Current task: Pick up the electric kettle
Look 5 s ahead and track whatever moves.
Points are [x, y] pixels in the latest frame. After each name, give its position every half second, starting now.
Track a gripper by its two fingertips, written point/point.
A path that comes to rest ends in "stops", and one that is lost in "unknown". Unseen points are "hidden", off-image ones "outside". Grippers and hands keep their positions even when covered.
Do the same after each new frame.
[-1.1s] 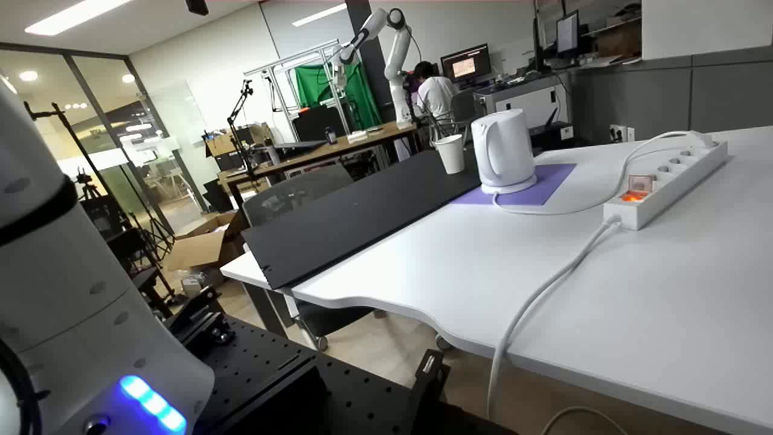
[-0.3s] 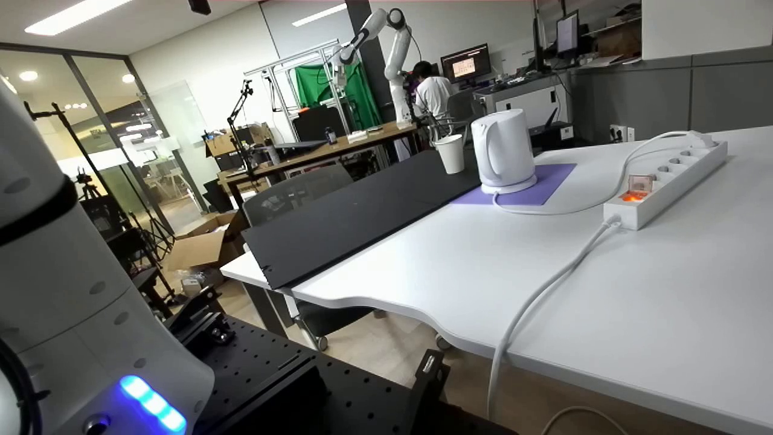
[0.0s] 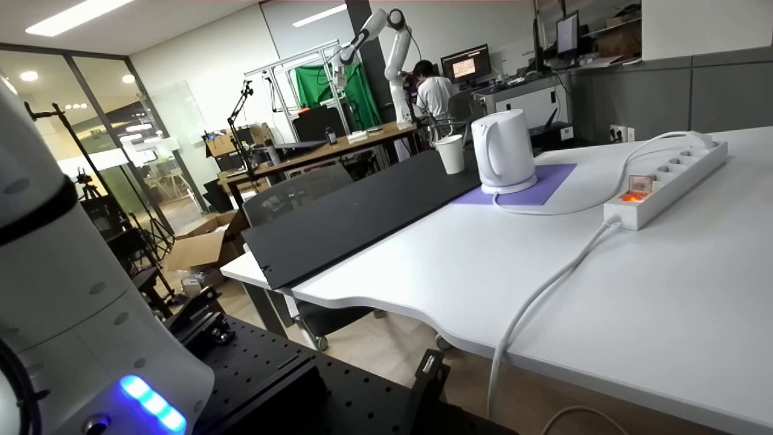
gripper: outside outside [488, 11]/[478, 15] [476, 52]/[476, 52] [479, 48]/[478, 48] [477, 59]/[477, 59] [477, 96]/[477, 96] [475, 114]/[475, 114] [480, 114]/[479, 114] [481, 120]/[481, 120] [476, 124]/[476, 124]

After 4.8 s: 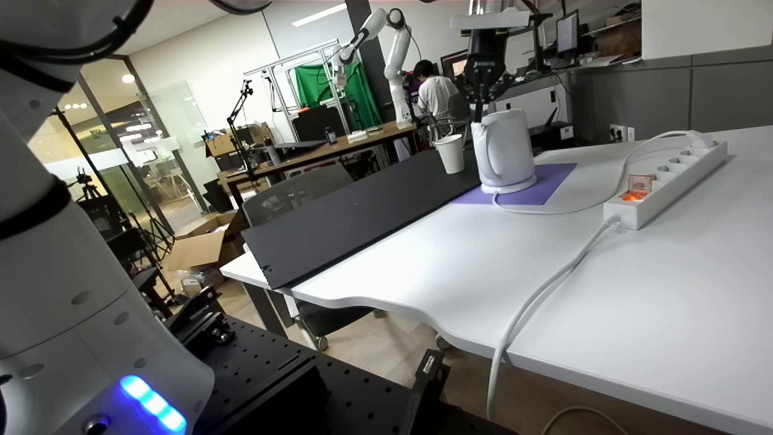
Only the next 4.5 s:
gripper: [479, 123]/[478, 123] [475, 124]/[474, 124] [476, 128]/[476, 128] [478, 127]/[478, 127] [479, 126]/[478, 126] [481, 126]/[481, 126] [488, 120]/[488, 120] [498, 95]/[490, 96] [515, 61]/[487, 70] [519, 40]/[477, 55]

